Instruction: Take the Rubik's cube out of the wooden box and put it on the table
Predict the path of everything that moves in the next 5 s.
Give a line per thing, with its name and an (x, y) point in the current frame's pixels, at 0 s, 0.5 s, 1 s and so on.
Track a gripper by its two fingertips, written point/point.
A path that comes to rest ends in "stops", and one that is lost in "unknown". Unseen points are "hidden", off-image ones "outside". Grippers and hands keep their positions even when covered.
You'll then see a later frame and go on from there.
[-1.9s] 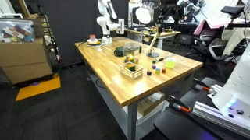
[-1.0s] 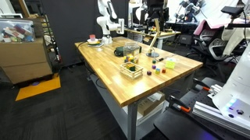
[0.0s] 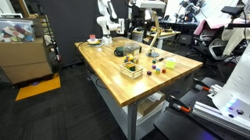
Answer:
gripper: (144, 38)/(131, 39) (139, 40)/(127, 42) (140, 43)/(128, 44) (140, 50)/(128, 51) (137, 51)/(126, 53) (137, 51)/(125, 53) (134, 53)/(124, 55) (134, 54)/(124, 55) (135, 54)/(124, 55) stops

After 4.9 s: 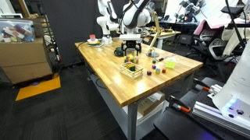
gripper: (137, 55)/(126, 55) (135, 56)/(125, 56) (136, 57)/(125, 56) (136, 60)/(127, 59) (136, 61)/(127, 59) (138, 62)/(130, 60) (136, 64)/(128, 62) (136, 67)/(128, 64) stops

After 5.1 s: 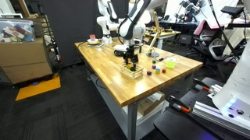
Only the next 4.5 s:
Rubik's cube: (131, 68) (131, 68) (131, 68) (130, 67) (135, 60) (144, 55) (148, 59) (146, 64) (144, 67) (142, 69)
gripper: (134, 66)/(127, 64) (136, 69)/(129, 66) (133, 69)/(129, 67) (131, 67)/(129, 66) (134, 59)/(132, 59) (146, 54)/(144, 53) (149, 59)/(148, 58) (147, 65)/(145, 64) (144, 65)/(139, 61) (145, 64)/(139, 60)

